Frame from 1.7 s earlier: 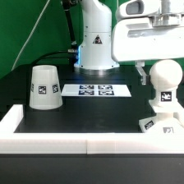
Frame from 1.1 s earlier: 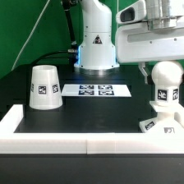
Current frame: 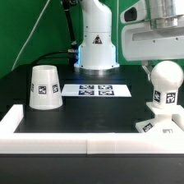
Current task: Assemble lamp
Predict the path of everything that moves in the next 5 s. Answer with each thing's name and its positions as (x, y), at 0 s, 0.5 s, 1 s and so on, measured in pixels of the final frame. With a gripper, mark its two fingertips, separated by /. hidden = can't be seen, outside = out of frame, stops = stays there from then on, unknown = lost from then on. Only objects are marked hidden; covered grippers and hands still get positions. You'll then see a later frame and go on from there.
white lamp bulb: (167, 83) (167, 83) (167, 83) (167, 83) (167, 82) (166, 82) (166, 82) (166, 82) (166, 82) (162, 81) (159, 82)
white lamp base: (162, 123) (162, 123) (162, 123) (162, 123) (162, 123) (162, 123) (162, 123) (162, 122) (159, 122) (156, 122) (155, 122)
gripper: (158, 81)/outside (154, 83)/outside (149, 84)/(181, 80) (153, 85)/(177, 80) (166, 87)/(172, 81) (167, 88)/(165, 82) (165, 87)/(167, 82) (158, 87)/(174, 83) (153, 86)/(178, 84) (148, 86)/(180, 84) (140, 76)/(171, 74)

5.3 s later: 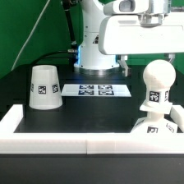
gripper: (132, 76)/(162, 74) (127, 77)/(157, 75) (86, 70)/(116, 70) (80, 70)/(110, 70) (61, 60)/(90, 61) (48, 63)/(76, 63) (48, 64)/(76, 64) (48, 64)/(76, 64) (45, 68)/(73, 67) (43, 73)/(70, 72) (51, 74)/(64, 74)

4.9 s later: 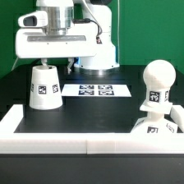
white lamp shade: (45, 88) (44, 85) (56, 83) (81, 75) (94, 62) (108, 51) (140, 28) (158, 38) (155, 49) (156, 62) (154, 81)
white lamp bulb: (159, 82) (159, 82) (159, 82) (159, 82) (159, 82) (159, 82) (159, 82) (158, 82) (155, 82) (153, 83) (152, 84)
white lamp base: (155, 122) (155, 122) (155, 122) (155, 122) (155, 122) (155, 122) (155, 122) (154, 122) (151, 122) (149, 123) (149, 124)
gripper: (48, 74)/(66, 74) (56, 74)/(58, 74) (63, 72)/(65, 72) (101, 59)/(103, 59) (107, 49)/(109, 49) (127, 31)/(129, 31) (160, 7)/(162, 7) (178, 18)/(181, 18) (175, 26)/(178, 26) (177, 43)/(179, 43) (174, 54)/(177, 53)

